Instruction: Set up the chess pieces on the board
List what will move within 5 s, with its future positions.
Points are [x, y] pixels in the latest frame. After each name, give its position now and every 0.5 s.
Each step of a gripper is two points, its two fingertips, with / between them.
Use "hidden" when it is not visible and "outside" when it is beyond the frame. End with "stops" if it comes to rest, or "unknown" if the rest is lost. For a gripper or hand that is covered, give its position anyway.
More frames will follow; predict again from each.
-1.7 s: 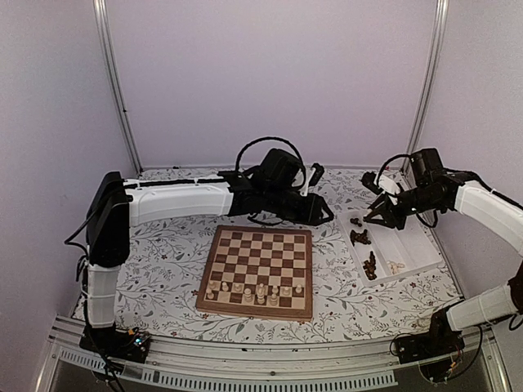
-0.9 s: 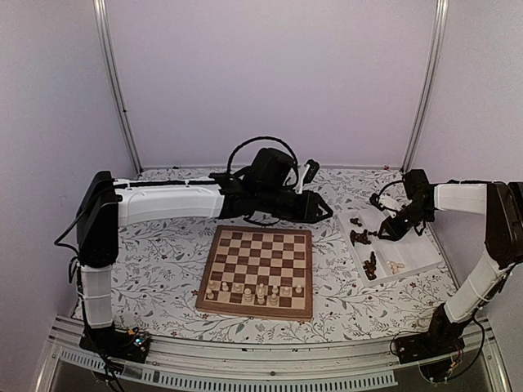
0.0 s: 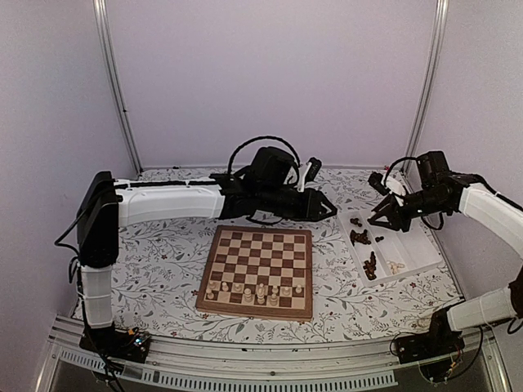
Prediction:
cream chess rook: [370, 216] [363, 216] [358, 218] [361, 225] [363, 249] [358, 291] [344, 307] [330, 322] [329, 330] [343, 331] [349, 327]
robot's left gripper: [329, 213]/[338, 212] [346, 214]/[354, 212] [357, 216]/[363, 214] [362, 218]/[363, 217] [356, 226]/[356, 226] [339, 226]/[340, 226] [320, 230]/[323, 232] [315, 235]/[320, 238] stops
robot's right gripper: [370, 222]/[373, 214] [360, 218]/[361, 207] [357, 220]/[358, 209] [358, 221]/[359, 211] [361, 209]/[362, 190] [361, 228]/[360, 214] [371, 252]/[372, 244] [382, 230]/[384, 227] [382, 232]/[385, 225] [381, 243]/[382, 235] [381, 241]/[381, 239]

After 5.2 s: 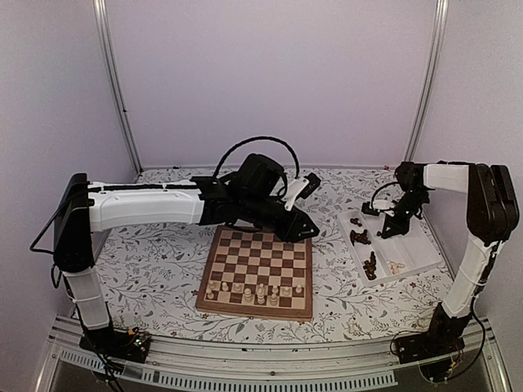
cream chess rook: [351, 326] [347, 329] [344, 330] [346, 329] [348, 328] [347, 329] [347, 329] [342, 328] [340, 327] [339, 320] [335, 300]
dark chess pawn: [380, 234] [366, 241] [364, 254] hidden hidden hidden hidden hidden hidden hidden hidden
robot's left gripper: [314, 230]/[320, 234] [314, 230]/[320, 234] [312, 231]/[318, 236] [302, 228]/[309, 232] [289, 230]/[298, 235] [288, 243]/[297, 249] [283, 244]/[292, 249] [282, 246]/[290, 252] [280, 245]/[289, 251] [279, 246]/[288, 252] [280, 251]/[288, 256]
robot's right gripper: [384, 237]/[384, 235] [369, 242]/[369, 240] [369, 250]/[370, 243] [364, 296]/[361, 286] [364, 324]/[358, 314] [357, 329]/[348, 318] [353, 332]/[345, 320] [344, 331]/[336, 321] [340, 331]/[334, 321] [340, 327]/[335, 320] [344, 305]/[343, 301]

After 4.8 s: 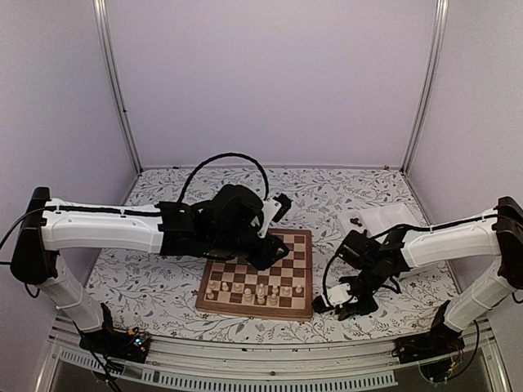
cream chess rook: [337, 311] [331, 276] [330, 262] [329, 261] [327, 260] [328, 261] [328, 262] hidden hidden hidden hidden
robot's left gripper: [280, 247]/[289, 253] [302, 248]/[311, 252] [321, 256]/[329, 259] [325, 257]/[333, 260] [329, 258]/[335, 260] [331, 259]/[333, 260] [308, 272]/[310, 274] [307, 295]/[309, 297] [299, 300]/[301, 302] [298, 296]/[305, 304] [320, 260]/[329, 269]
robot's right gripper: [341, 317]/[339, 313] [333, 273]/[332, 269] [330, 265]/[329, 261] [330, 265]/[330, 261] [329, 262]/[329, 258] [332, 267]/[330, 257] [346, 260]/[344, 242] [345, 253]/[347, 236] [346, 252]/[348, 236] [346, 252]/[349, 236] [391, 225]/[397, 217]

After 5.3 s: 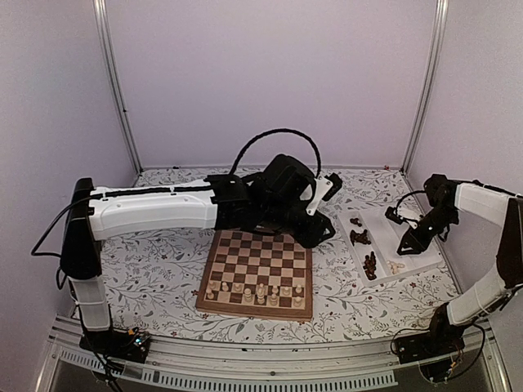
cream chess pawn: [400, 265] [397, 264] [392, 262] [392, 250] [393, 241] [392, 241] [392, 239] [391, 242] [383, 238] [351, 226] [290, 236]
cream chess knight: [392, 265] [393, 265] [394, 267] [395, 257] [396, 250] [395, 250] [394, 249] stops
cream chess piece: [395, 269] [396, 268] [400, 267] [397, 262] [396, 256] stops
robot's left gripper: [325, 227]/[335, 234] [323, 218]/[333, 224] [327, 217]/[337, 222] [334, 219]/[343, 223] [353, 227]/[362, 231] [374, 239]/[383, 240] [383, 241]/[390, 241] [391, 240]/[392, 240] [378, 236]/[379, 236] [355, 224]/[356, 224] [261, 259]/[262, 259]
robot's right gripper: [400, 253]/[404, 247] [395, 266]/[398, 261] [393, 263]/[394, 261] [397, 247]/[399, 244] [397, 240]/[399, 238] [398, 241]/[399, 238] [395, 244]/[395, 241] [395, 245]/[395, 241] [399, 250]/[400, 247] [396, 250]/[398, 247] [393, 246]/[395, 243]

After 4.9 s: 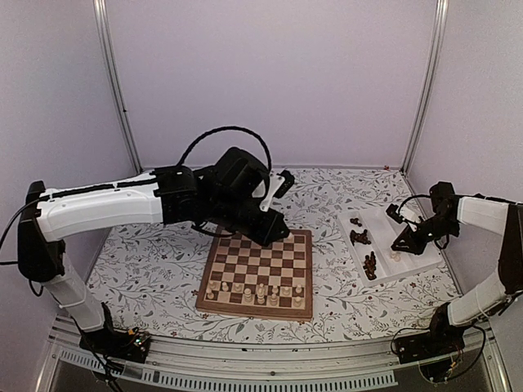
cream chess pawn: [290, 236] hidden hidden [248, 291] stops
cream chess knight: [393, 254] [391, 252] [391, 254] [391, 254] [391, 255] [390, 256] [389, 246] [388, 229] [388, 218] stops
robot's left gripper: [286, 235]/[287, 235] [233, 287]/[234, 287] [244, 277]/[245, 278] [251, 280]/[252, 281] [250, 284]/[251, 285] [247, 282]/[253, 288] [245, 269]/[252, 276] [310, 232]/[320, 238] [366, 226]/[378, 234] [374, 212]/[384, 216] [384, 216]/[390, 217]
robot's right gripper: [394, 247]/[396, 245] [392, 245]/[394, 242] [391, 247]/[393, 245] [391, 248]/[393, 245] [391, 248]/[393, 246] [391, 248]/[393, 246] [392, 240]/[393, 238] [392, 216]/[393, 214] stops

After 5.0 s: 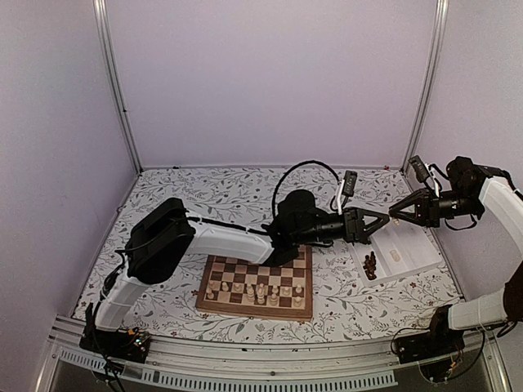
robot's left gripper: [384, 216]/[389, 217] [383, 222]/[388, 222] [382, 225]/[386, 224] [382, 222]/[383, 222] [386, 217]/[388, 217] [385, 221]/[388, 219] [385, 227]/[386, 226] [378, 229]/[380, 228] [383, 219]/[384, 218] [384, 220]/[385, 219] [372, 230]/[372, 230]

